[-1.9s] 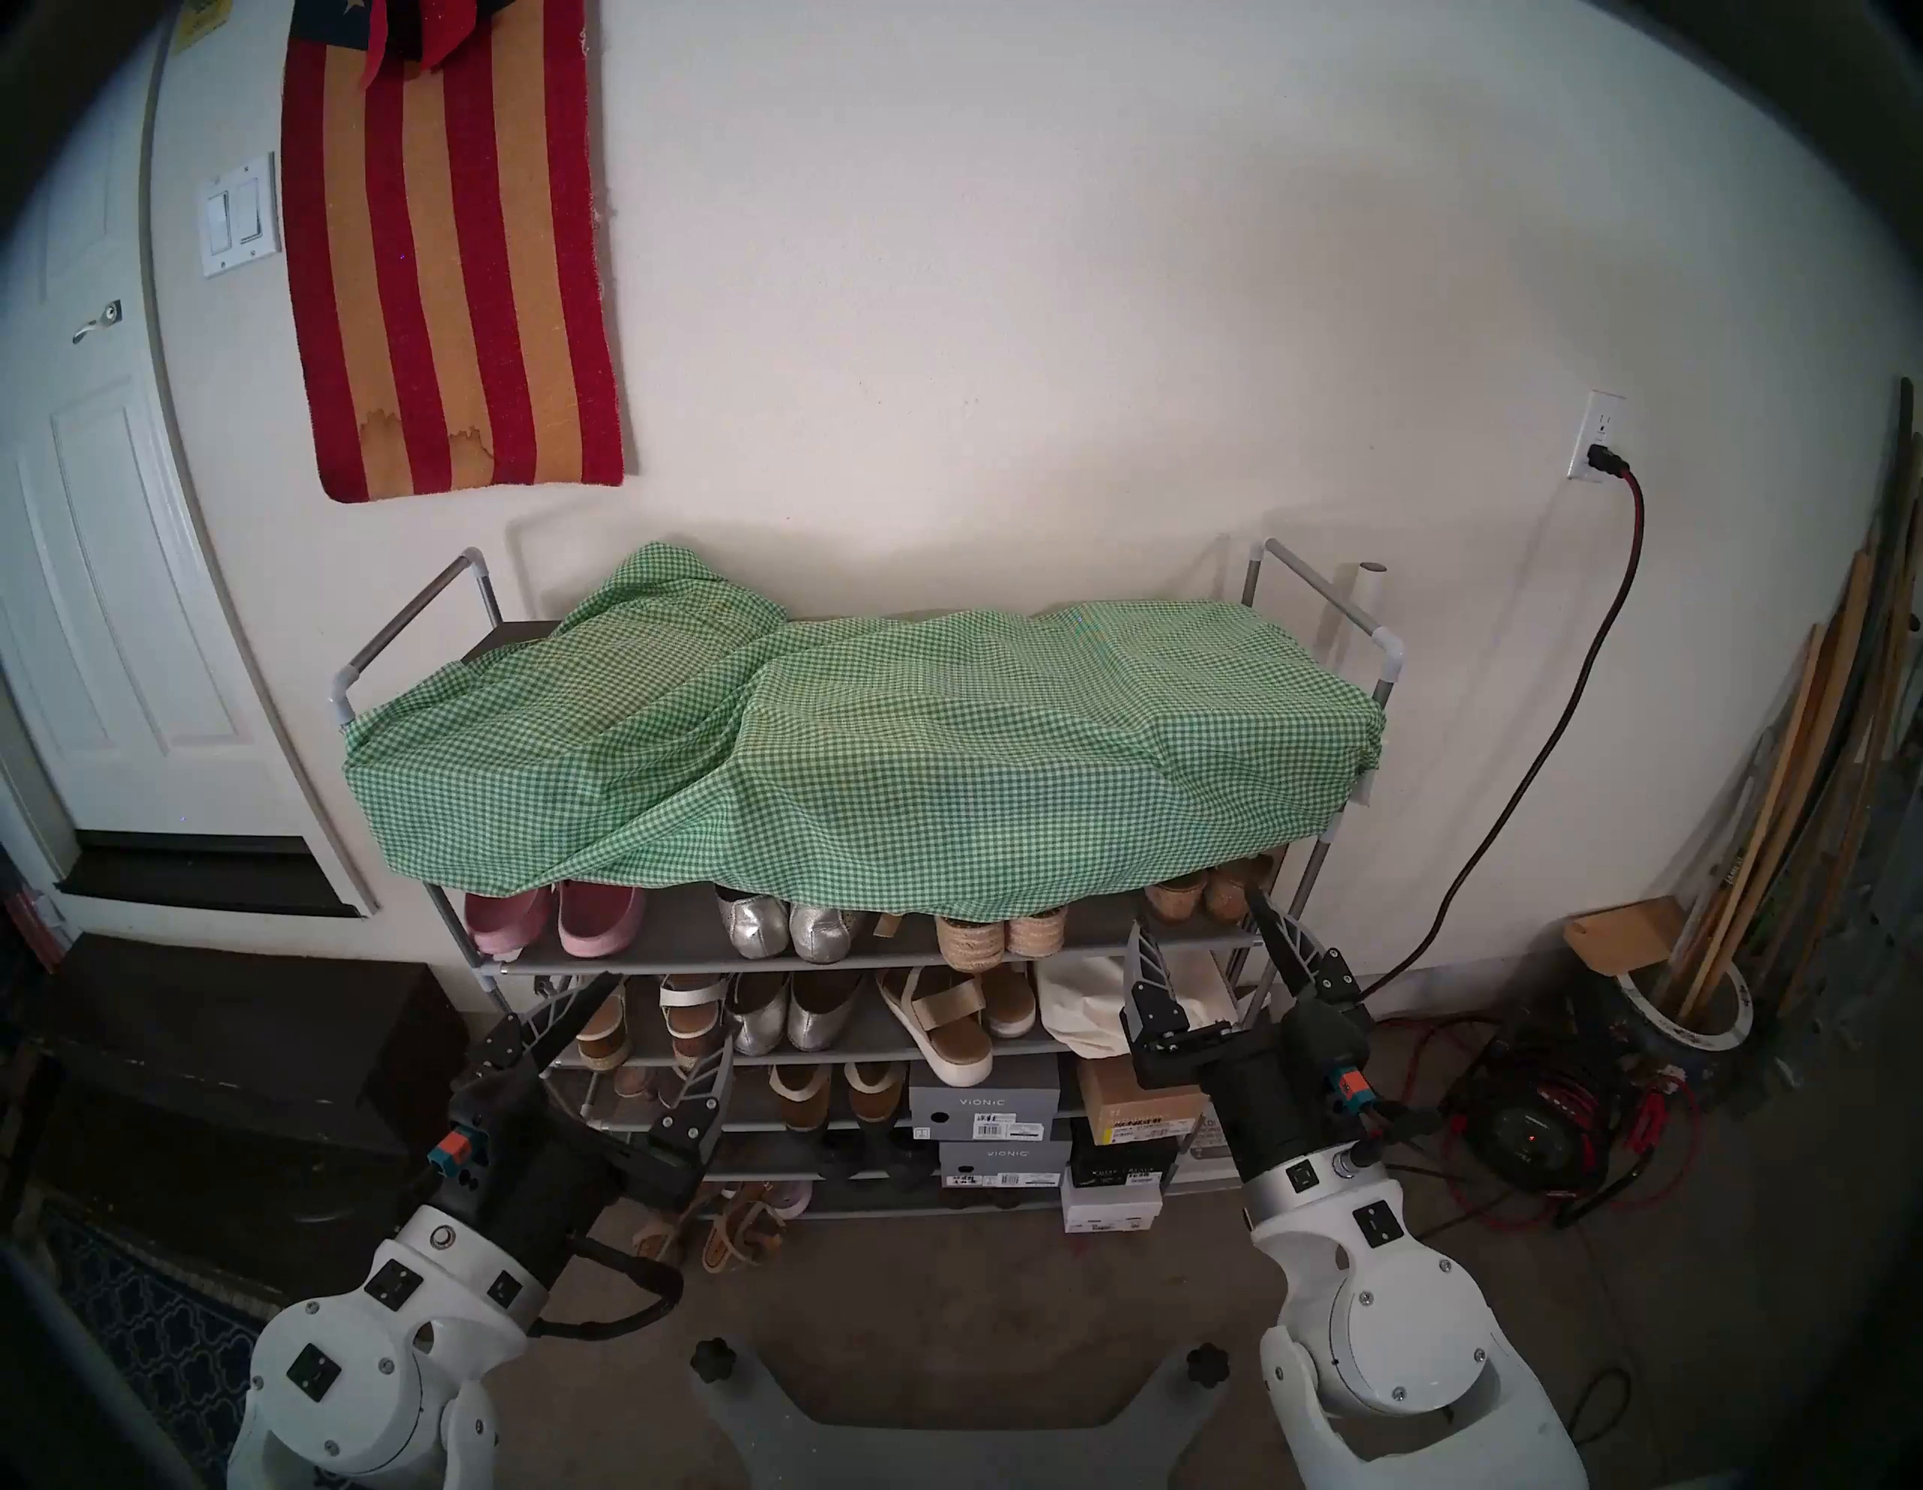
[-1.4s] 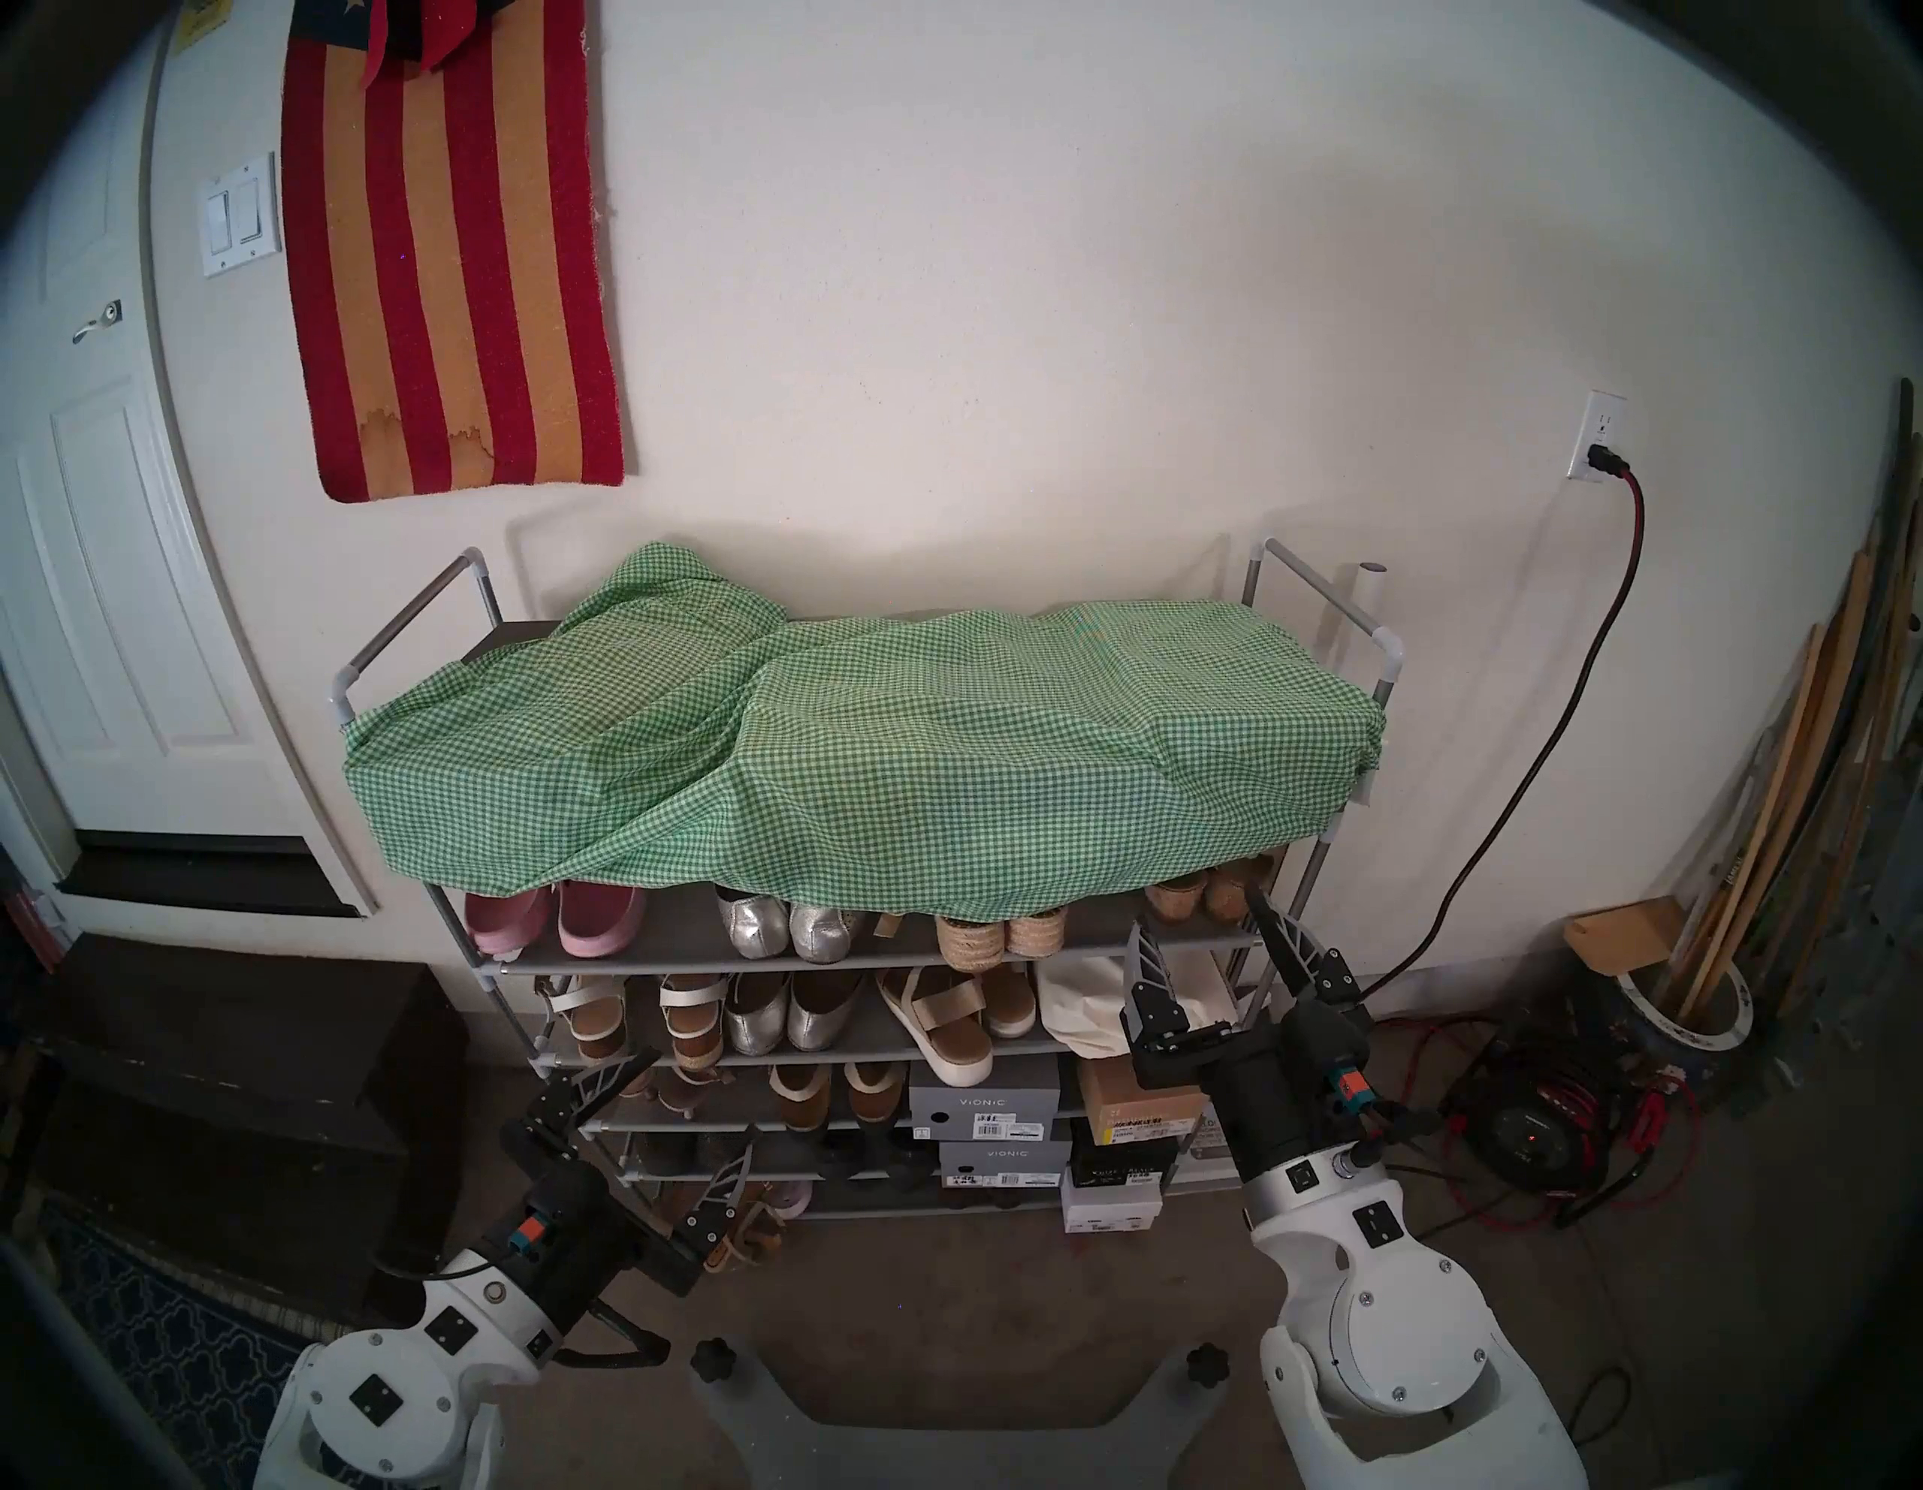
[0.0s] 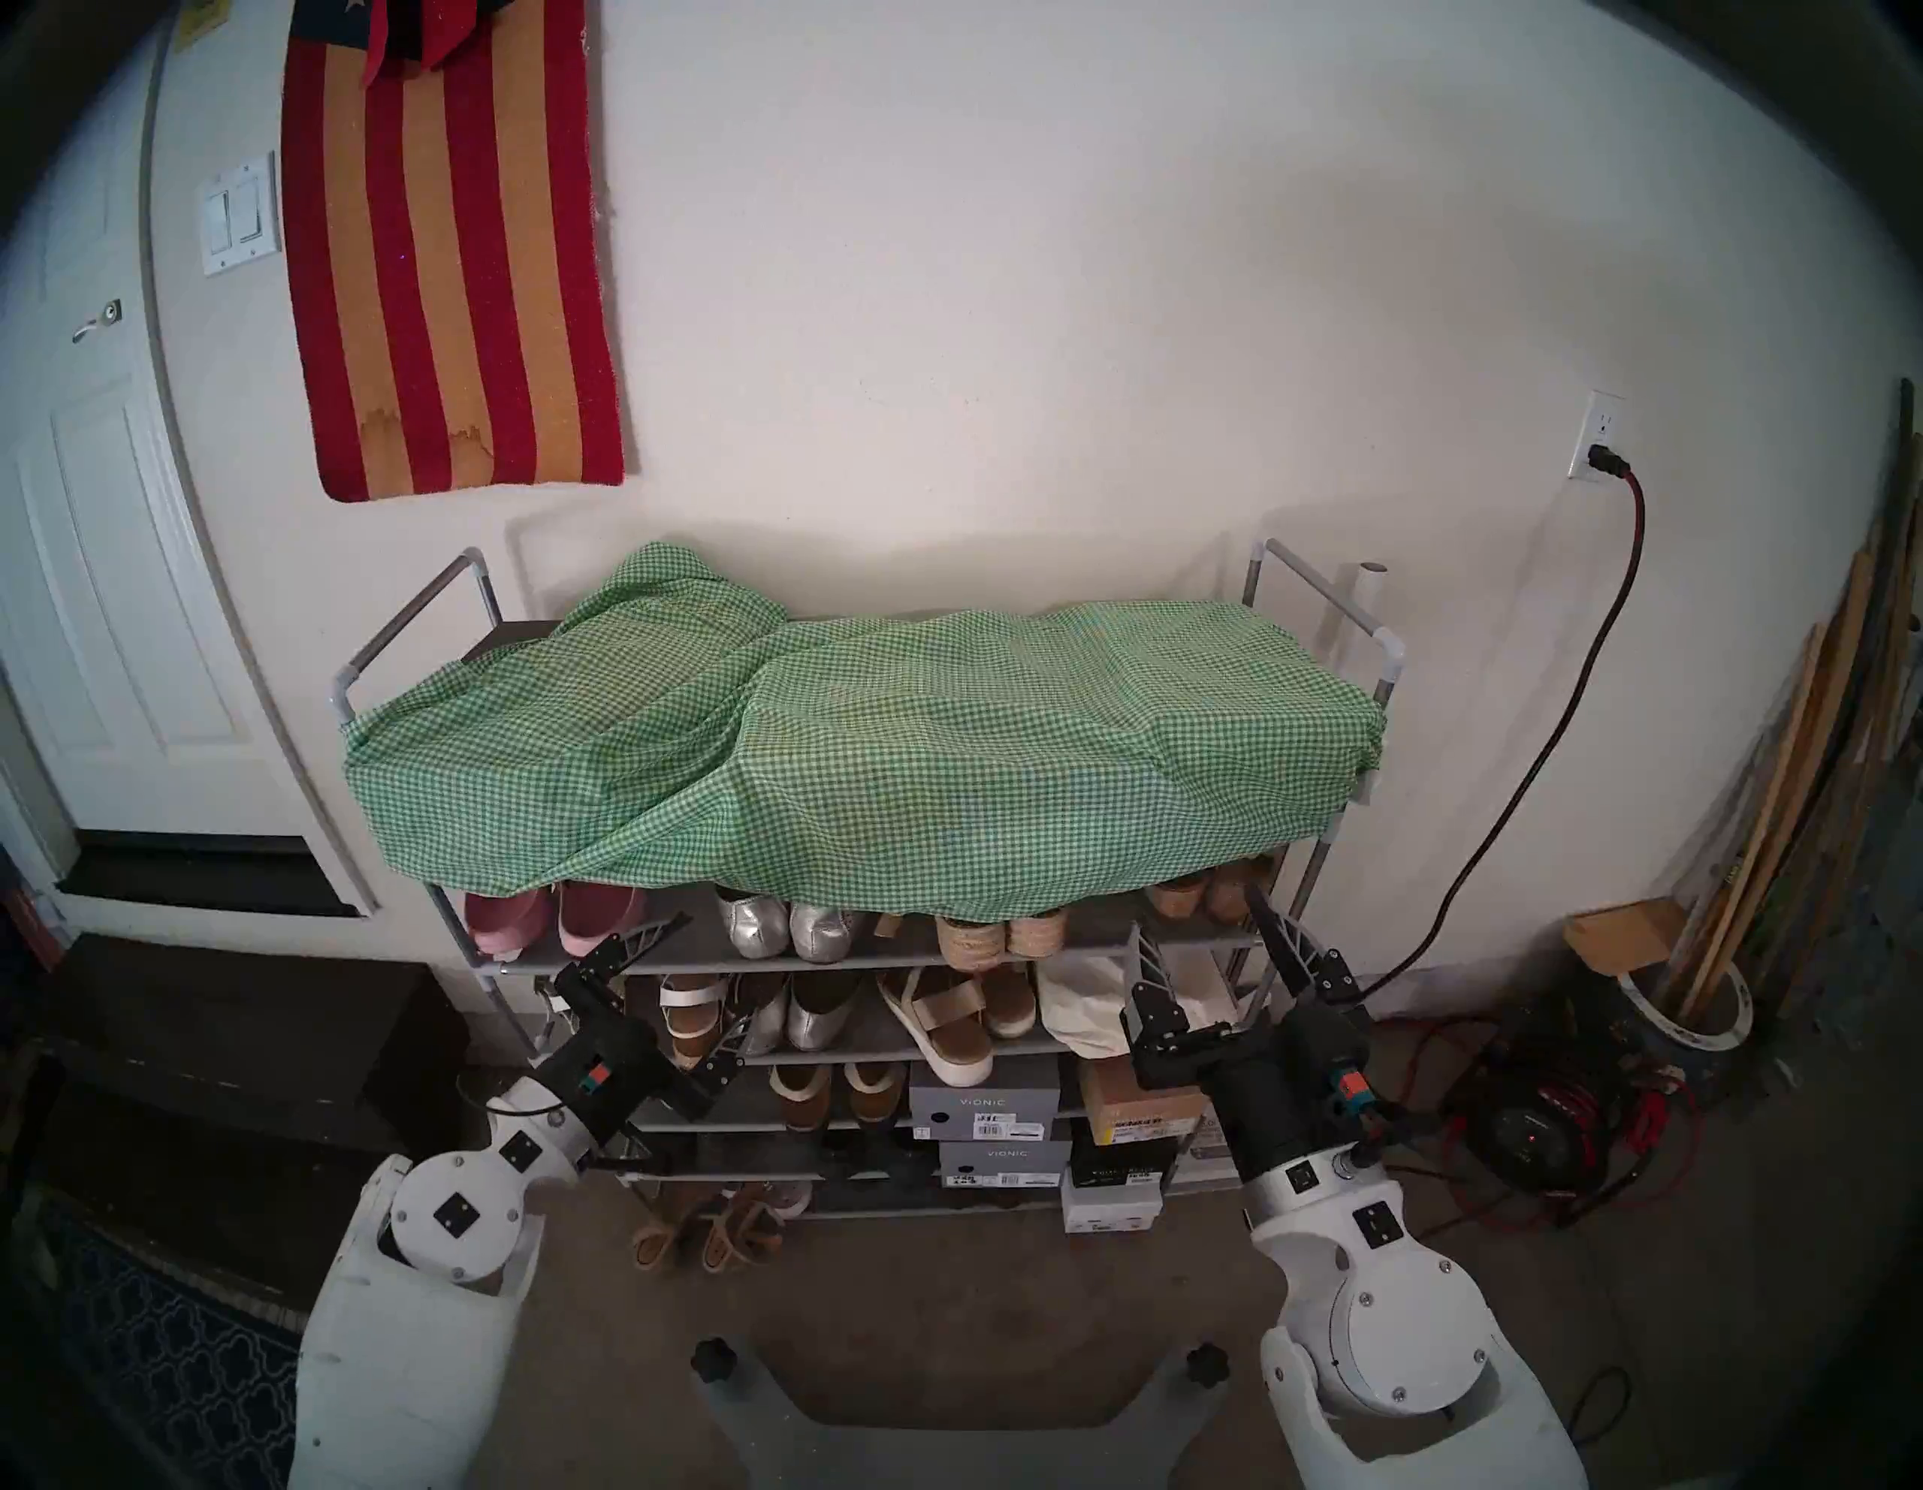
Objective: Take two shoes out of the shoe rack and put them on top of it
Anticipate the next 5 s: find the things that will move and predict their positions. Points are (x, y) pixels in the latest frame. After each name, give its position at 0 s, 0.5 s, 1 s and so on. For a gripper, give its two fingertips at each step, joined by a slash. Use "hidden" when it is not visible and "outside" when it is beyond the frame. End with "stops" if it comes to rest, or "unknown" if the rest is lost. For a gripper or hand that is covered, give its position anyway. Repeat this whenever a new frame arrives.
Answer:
silver glitter shoe: (748, 889) (748, 889) (748, 889) (747, 889) (740, 889) (734, 889) (734, 893) (741, 907) (747, 917) (748, 945) (748, 976)
robot's left gripper: (688, 916)/(756, 983) (711, 872)/(761, 951) (739, 889)/(768, 973) (736, 874)/(766, 951) (767, 889)/(787, 967) (756, 903)/(768, 981) (781, 945)/(782, 955) (803, 951)/(804, 956) (806, 964)/(807, 968) (809, 968)/(810, 973) (801, 1036)/(802, 1041)

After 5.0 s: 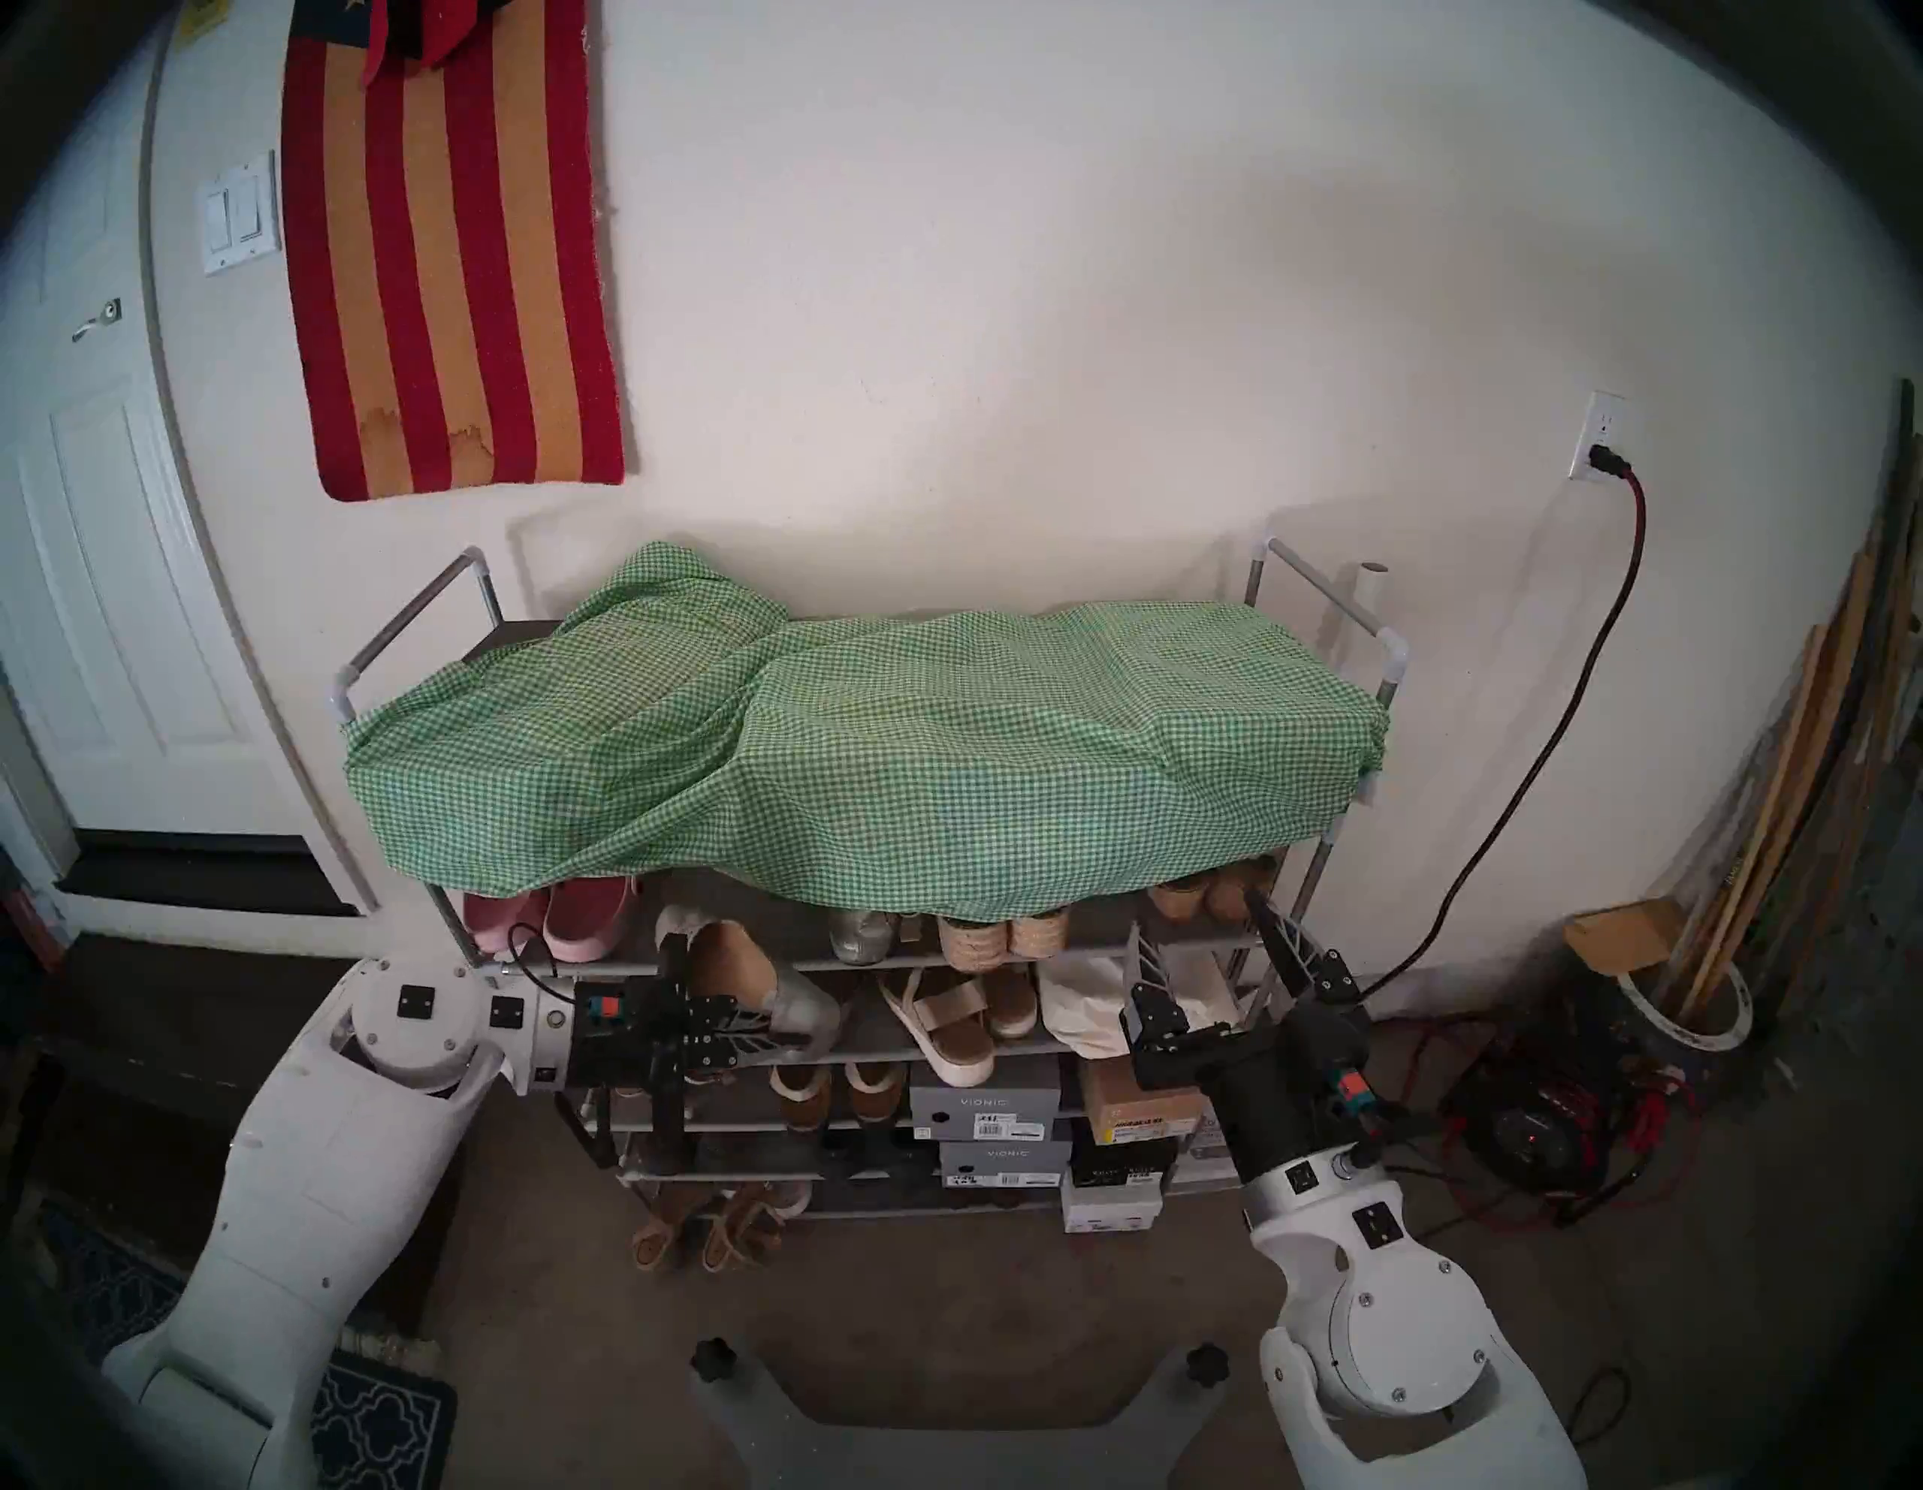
silver glitter shoe: (748, 976) (704, 1068) (651, 1070) (578, 1016) (492, 859) (458, 715) (468, 630) (529, 633) (601, 654) (673, 676) (692, 673)
robot's left gripper: (801, 1036)/(802, 1041) (758, 1086)/(758, 1092) (685, 1055)/(685, 1062) (626, 1003)/(626, 1011) (543, 810)/(544, 817) (537, 630)/(539, 637) (559, 538)/(562, 544) (625, 523)/(628, 529) (734, 571)/(737, 577) (789, 593)/(793, 599) (801, 586)/(805, 590)

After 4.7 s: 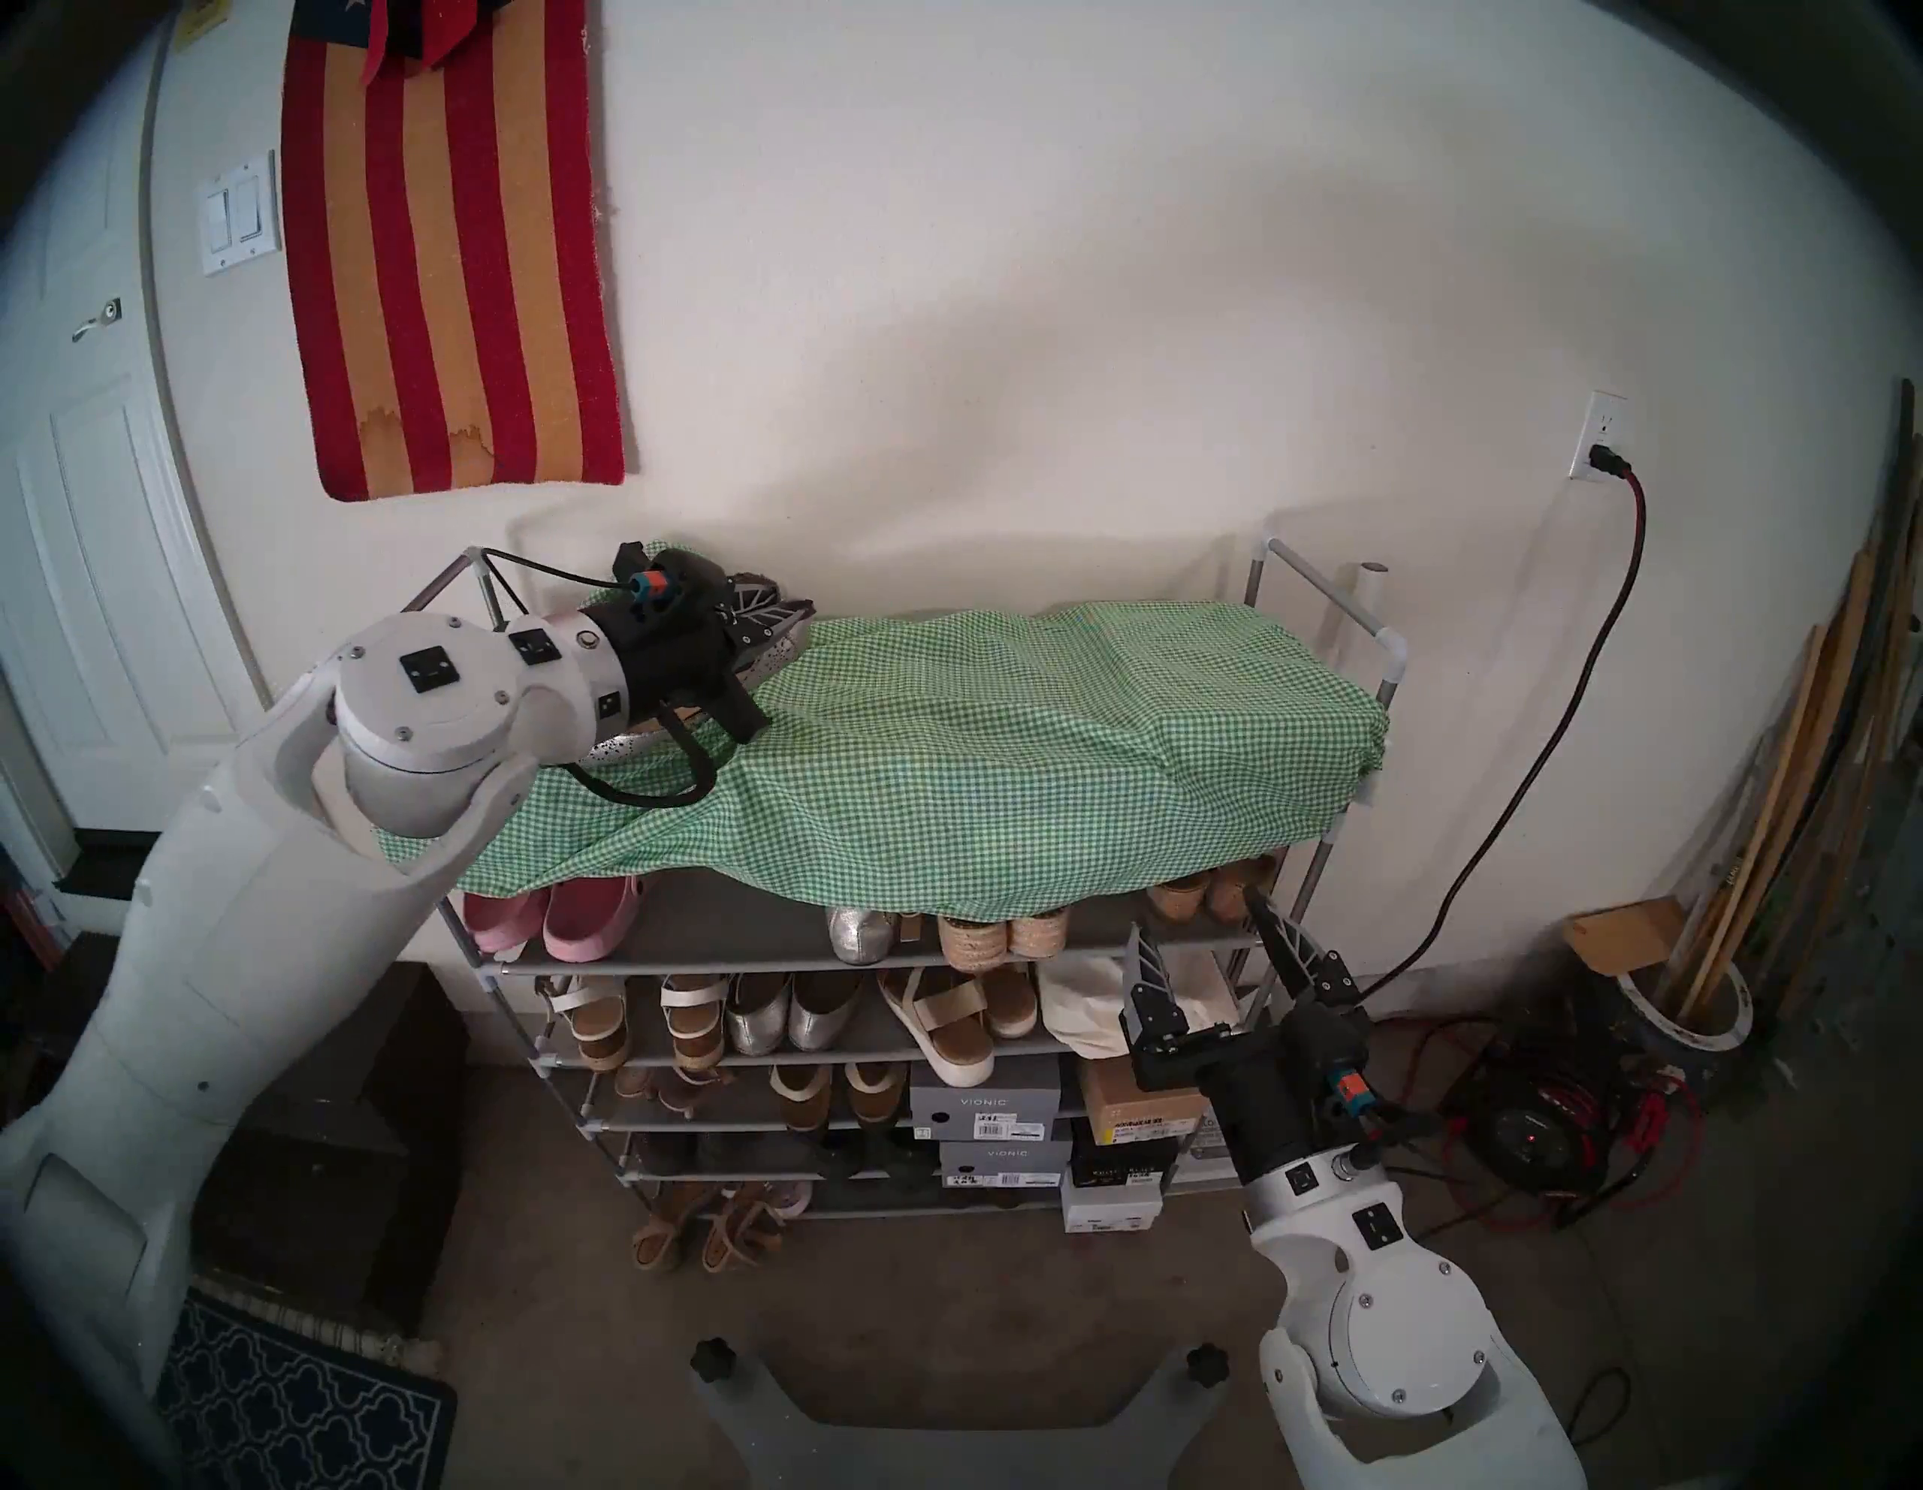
silver glitter shoe: (688, 673) (694, 673) (697, 678) (678, 686) (647, 666) (621, 647) (634, 663) (656, 687) (679, 712) stops
robot's left gripper: (799, 594)/(803, 599) (805, 585)/(808, 588) (790, 577)/(854, 636) (741, 560)/(788, 631) (691, 521)/(726, 603) (632, 477)/(665, 564) (635, 534)/(654, 624) (675, 529)/(684, 623) (615, 419)/(647, 511) (527, 263)/(592, 345) (410, 337)/(482, 402)

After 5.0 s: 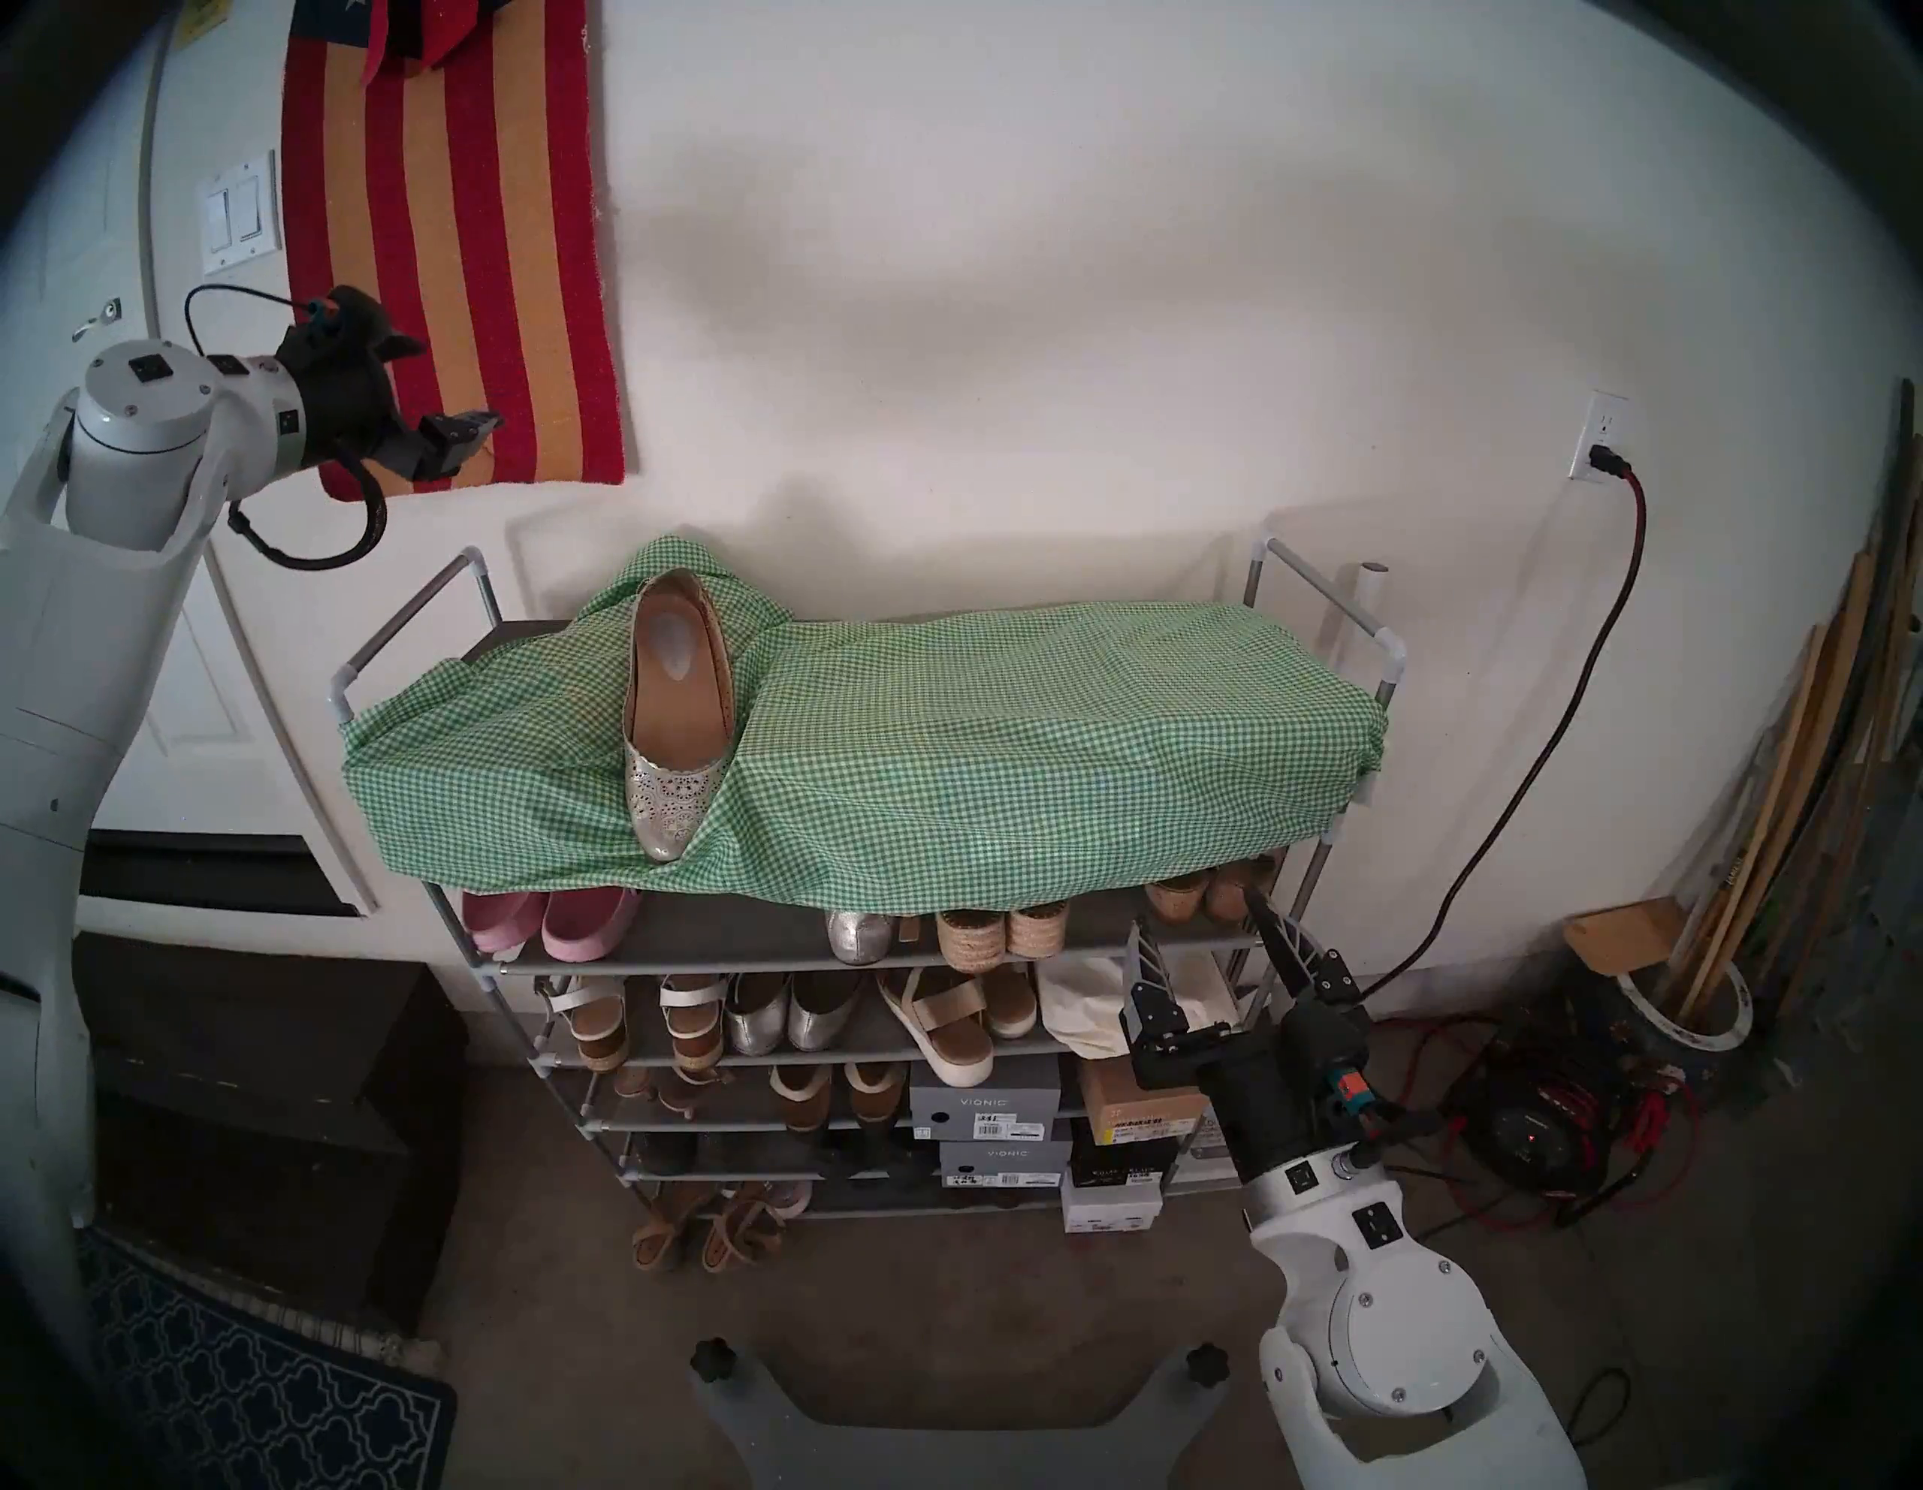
robot's left gripper: (410, 337)/(482, 402) (381, 519)/(453, 567) (449, 671)/(506, 709) (502, 717)/(504, 719) (529, 744)/(531, 746) (474, 697)/(476, 698) (319, 596)/(322, 597) (218, 585)/(221, 585) (195, 614)/(198, 614) stops

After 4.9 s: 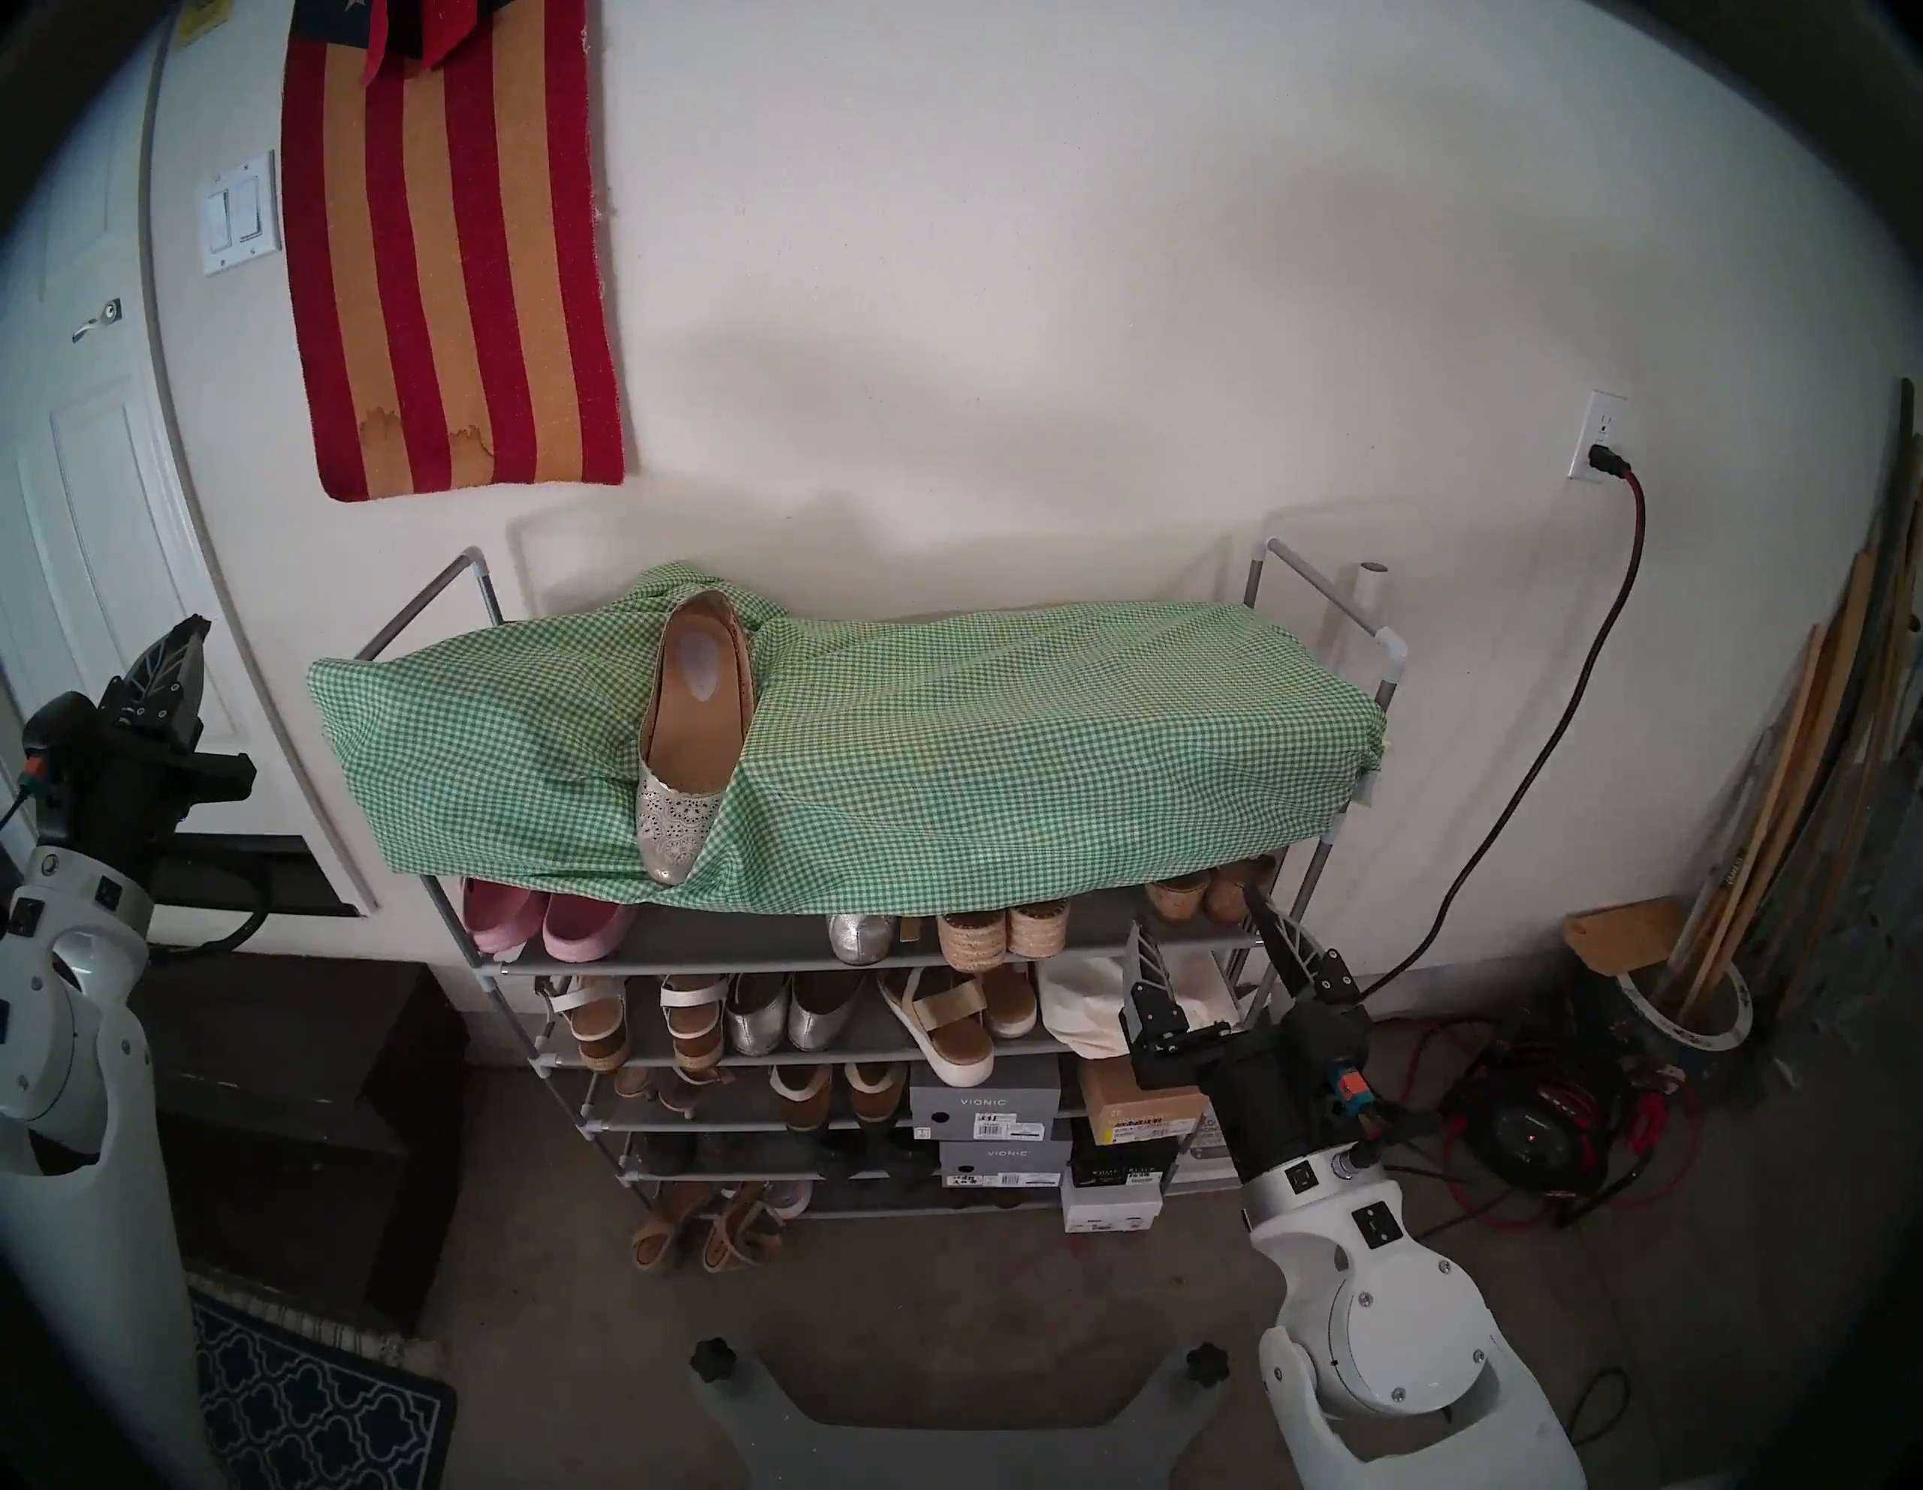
robot's right gripper: (1243, 896)/(1138, 911) (1243, 896)/(1138, 911) (1243, 896)/(1138, 911) (1124, 918)/(1022, 948) (954, 996)/(861, 1059) (880, 985)/(802, 1065) (865, 922)/(795, 996) (803, 929)/(746, 1007) (801, 900)/(748, 975) (833, 886)/(781, 957) (840, 899)/(788, 967)

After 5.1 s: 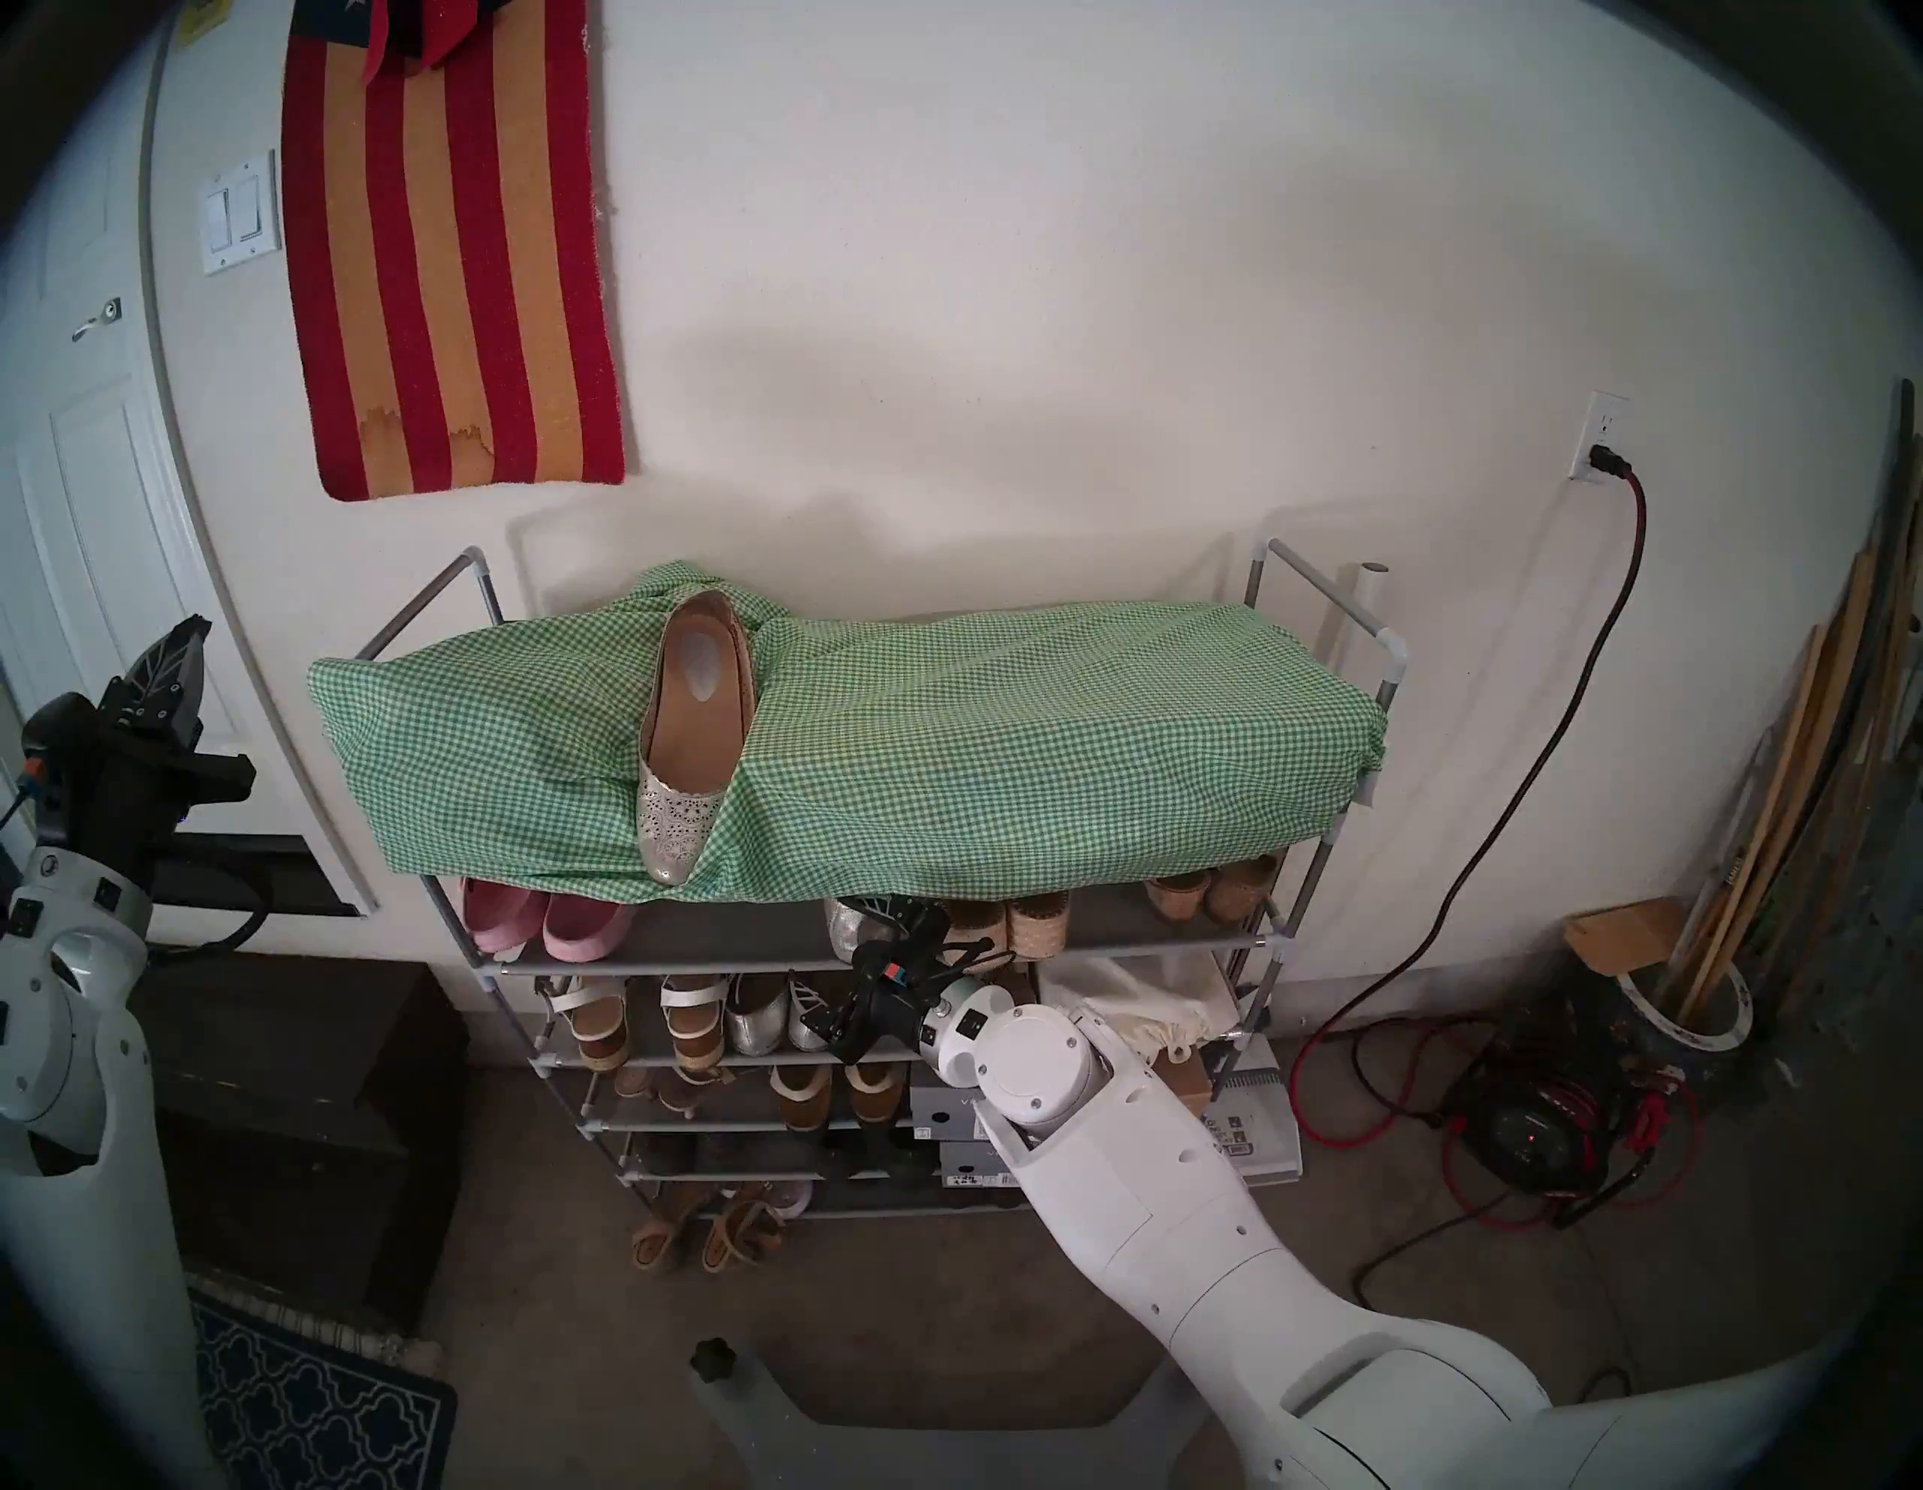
robot's right gripper: (843, 903)/(792, 971) (840, 891)/(788, 956) (835, 845)/(782, 910) (869, 843)/(818, 907) (868, 855)/(821, 918) (846, 863)/(808, 931) (848, 876)/(824, 950) (850, 891)/(828, 966) (824, 887)/(801, 961) (806, 908)/(799, 936) (777, 903)/(773, 915)

